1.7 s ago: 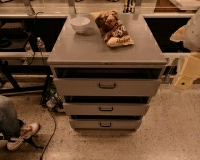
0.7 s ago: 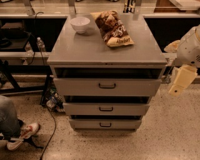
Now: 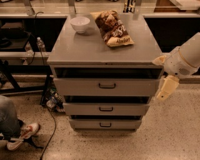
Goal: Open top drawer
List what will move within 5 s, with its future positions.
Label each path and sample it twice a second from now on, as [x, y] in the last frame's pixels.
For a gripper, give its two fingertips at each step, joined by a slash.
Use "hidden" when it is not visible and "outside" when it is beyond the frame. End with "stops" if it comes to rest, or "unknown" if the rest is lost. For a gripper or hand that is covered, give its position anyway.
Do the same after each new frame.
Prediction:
robot gripper with yellow fingers: [152, 62]/[157, 99] [152, 63]/[159, 100] [152, 65]/[162, 102] [151, 68]/[166, 104] [150, 72]/[166, 106] [150, 74]/[165, 107] [146, 75]/[161, 108] [141, 76]/[155, 107] [138, 74]/[150, 105] [135, 73]/[145, 104] [135, 75]/[143, 103]

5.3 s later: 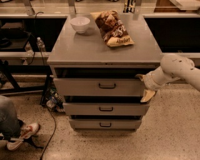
grey drawer with black handle: [107, 82] [107, 84] [107, 86] [107, 85] [107, 87] [107, 89] [107, 90] [107, 92] [107, 94] [107, 95] [107, 97]
robot gripper with yellow fingers: [135, 76]/[141, 102] [137, 80]/[139, 96] [137, 83]/[139, 96] [137, 82]/[139, 95] [138, 86]/[140, 99] [139, 90]/[142, 102] [140, 92]/[142, 104] [142, 95]/[143, 107] [143, 98]/[144, 111] [144, 101]/[146, 114] [145, 104]/[147, 119]

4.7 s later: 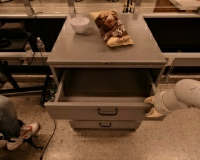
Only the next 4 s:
grey drawer with black handle: [107, 96] [107, 98] [107, 100] [107, 102] stops
robot gripper with yellow fingers: [144, 102]/[146, 116] [146, 106]/[147, 120] [147, 111]/[148, 126] [148, 114]/[150, 129] [148, 114]/[150, 130] [148, 111]/[152, 133] [150, 101]/[158, 143] [157, 97]/[163, 141] [167, 91]/[169, 135]

